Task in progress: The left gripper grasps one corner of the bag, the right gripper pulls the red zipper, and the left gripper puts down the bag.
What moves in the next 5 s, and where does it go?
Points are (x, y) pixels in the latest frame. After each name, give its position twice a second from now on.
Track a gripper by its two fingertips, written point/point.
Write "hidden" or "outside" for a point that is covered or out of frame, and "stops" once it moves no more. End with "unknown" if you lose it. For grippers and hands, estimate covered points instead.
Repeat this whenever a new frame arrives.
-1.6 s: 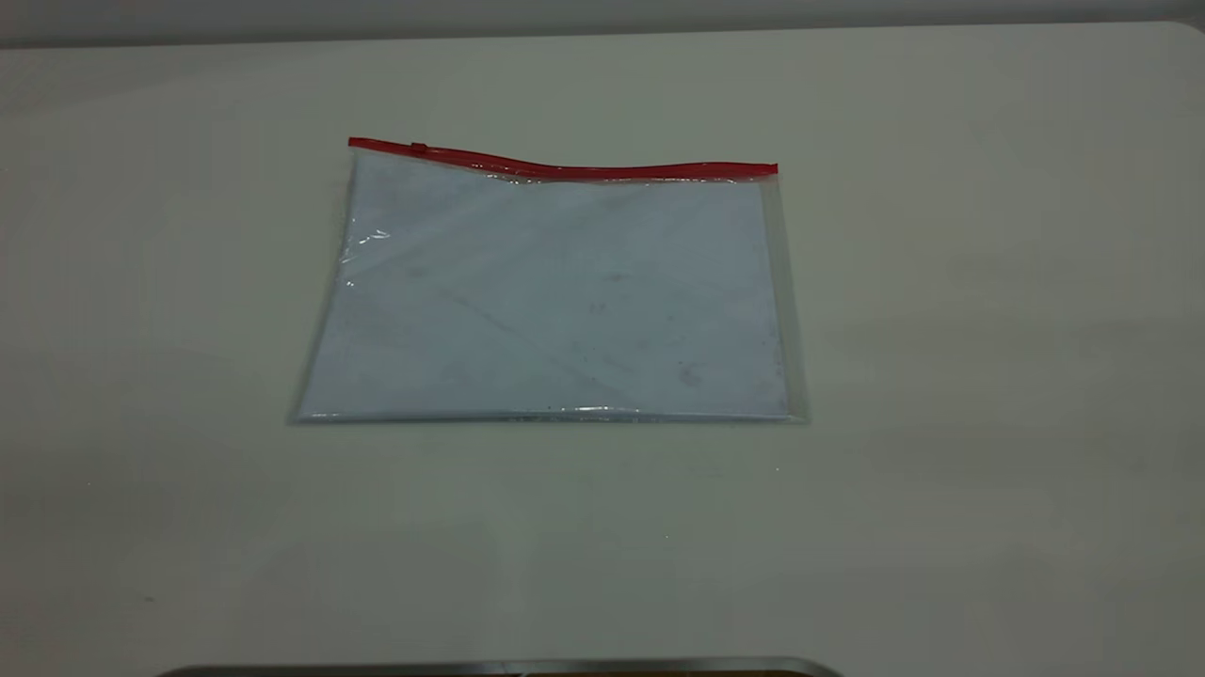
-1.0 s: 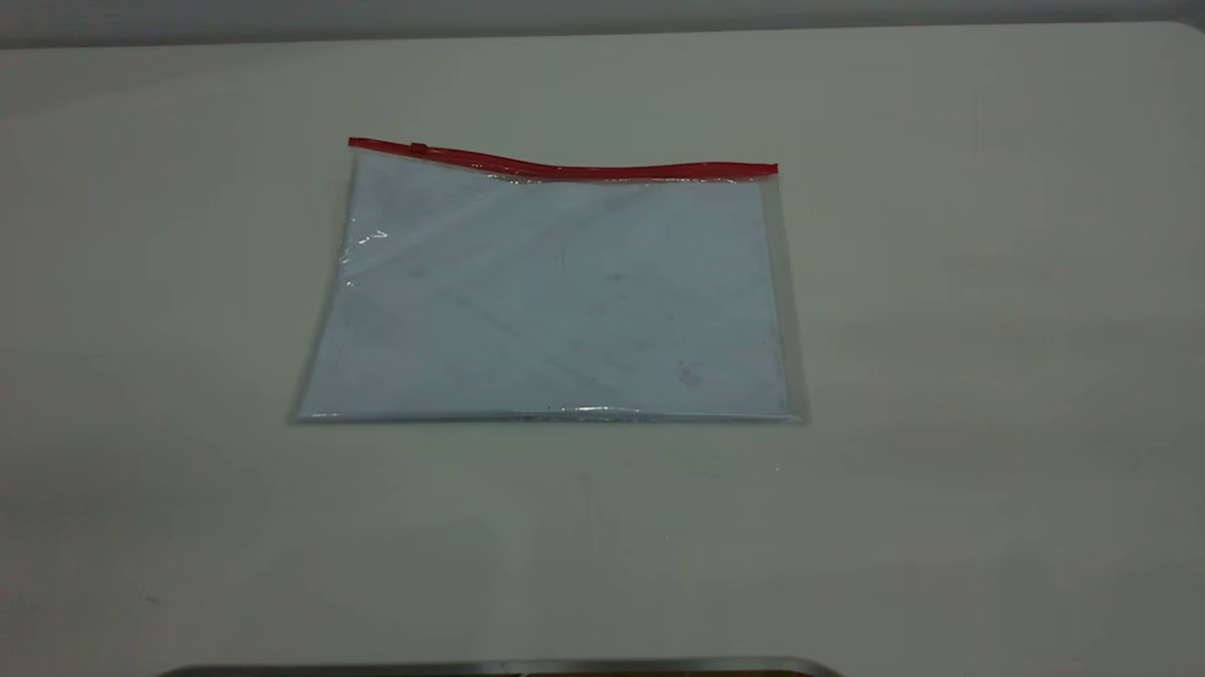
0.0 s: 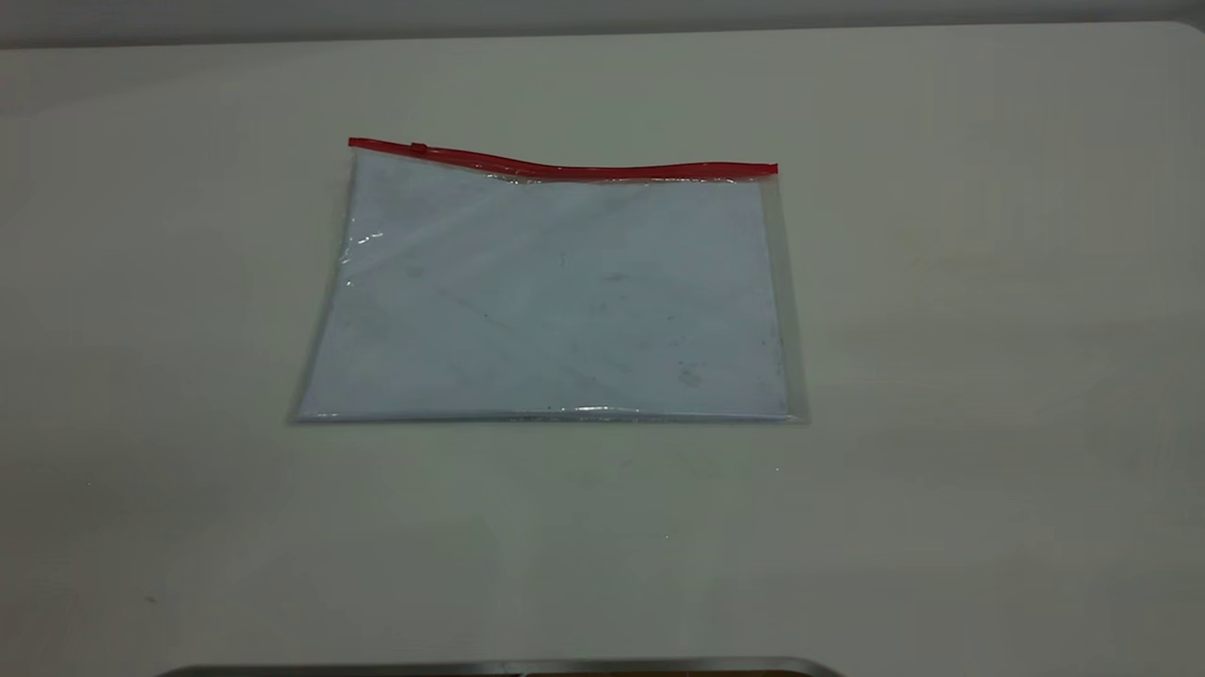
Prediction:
clear plastic bag with red zipper: (555, 292) (555, 292) (555, 292) (555, 292) (555, 292) (557, 289) (562, 285) (601, 265) stops
robot's left gripper: outside outside outside (111, 34)/(178, 18) (270, 129)/(317, 113) (373, 214)/(410, 204) (406, 194)/(409, 195) (474, 133)/(475, 137) (479, 133)/(480, 137) (480, 132)/(481, 136) (484, 121)/(486, 125)
robot's right gripper: outside outside outside outside (706, 28)/(757, 29) (706, 32)/(758, 33) (641, 21)/(681, 20) (495, 68)/(525, 61) (494, 83)/(525, 77) (506, 80)/(524, 76) (516, 85)/(524, 83)

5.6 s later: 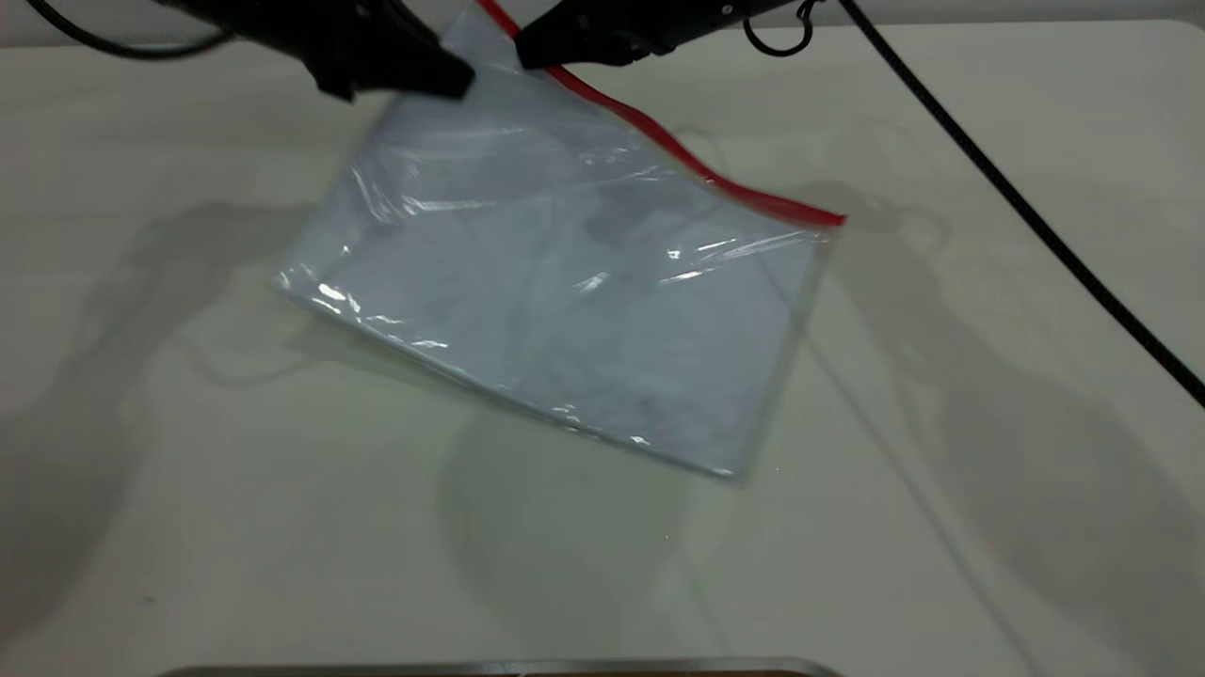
clear plastic bag with red zipper: (569, 244) (500, 224) (427, 179) (387, 110) (375, 90) (449, 194) (549, 330) (566, 367) stops
robot's left gripper: (473, 78)/(474, 82) outside/(451, 1) outside outside outside outside (506, 58)/(515, 53) outside outside outside outside
robot's right gripper: (533, 64)/(535, 63) (543, 45)/(545, 44) (545, 74)/(548, 74) (604, 140)/(607, 139) (655, 228)/(657, 226) (630, 10)/outside outside outside outside outside outside

